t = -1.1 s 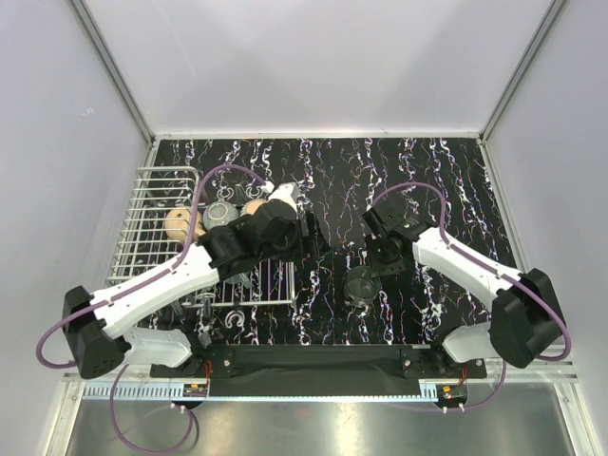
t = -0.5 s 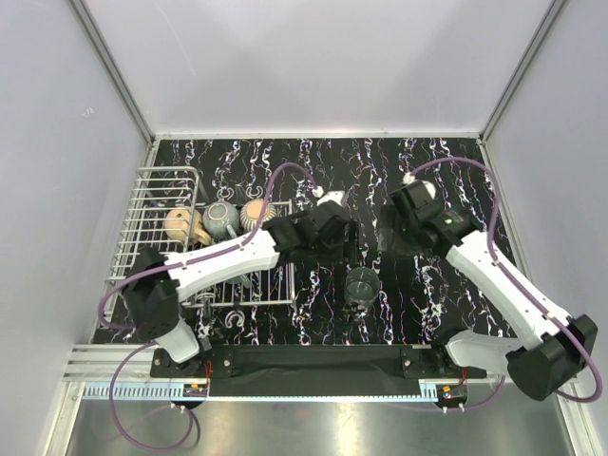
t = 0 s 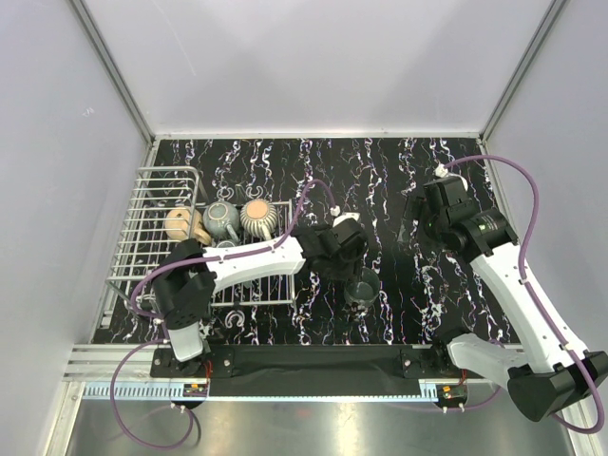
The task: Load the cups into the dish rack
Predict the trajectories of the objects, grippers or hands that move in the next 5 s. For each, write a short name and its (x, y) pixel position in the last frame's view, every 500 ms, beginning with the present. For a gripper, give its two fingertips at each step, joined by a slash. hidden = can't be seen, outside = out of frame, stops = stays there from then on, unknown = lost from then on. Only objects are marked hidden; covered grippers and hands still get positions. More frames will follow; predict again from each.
dark gray mug: (362, 286) (366, 288) (349, 278) (298, 230) (280, 226) (282, 220) (276, 218) (274, 231) hidden hidden (260, 267)
robot's left gripper: (342, 276)/(359, 278) (350, 282)/(351, 282) (335, 271)/(335, 271) (276, 229)/(276, 229) (260, 230)/(260, 230) (267, 227)/(267, 227) (258, 234)/(263, 223) (209, 240)/(223, 224) (207, 240)/(228, 226) stops
robot's right gripper: (402, 236)/(434, 243) (394, 240)/(426, 246) (374, 243)/(401, 248) (332, 251)/(344, 251) (293, 255)/(300, 254) (285, 243)/(288, 243) (284, 243)/(285, 243) (279, 253)/(283, 253) (280, 273)/(283, 272) (274, 275)/(278, 274) (261, 280)/(286, 271)

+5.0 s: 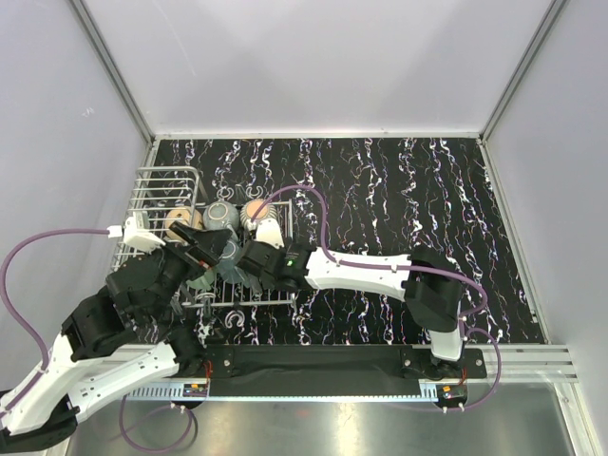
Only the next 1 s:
robot's left gripper: (208, 244)/(229, 230) (224, 248)/(244, 235) (275, 261)/(295, 253)
robot's right gripper: (260, 280)/(286, 270) (277, 259)/(311, 251) (348, 279)/(377, 284)

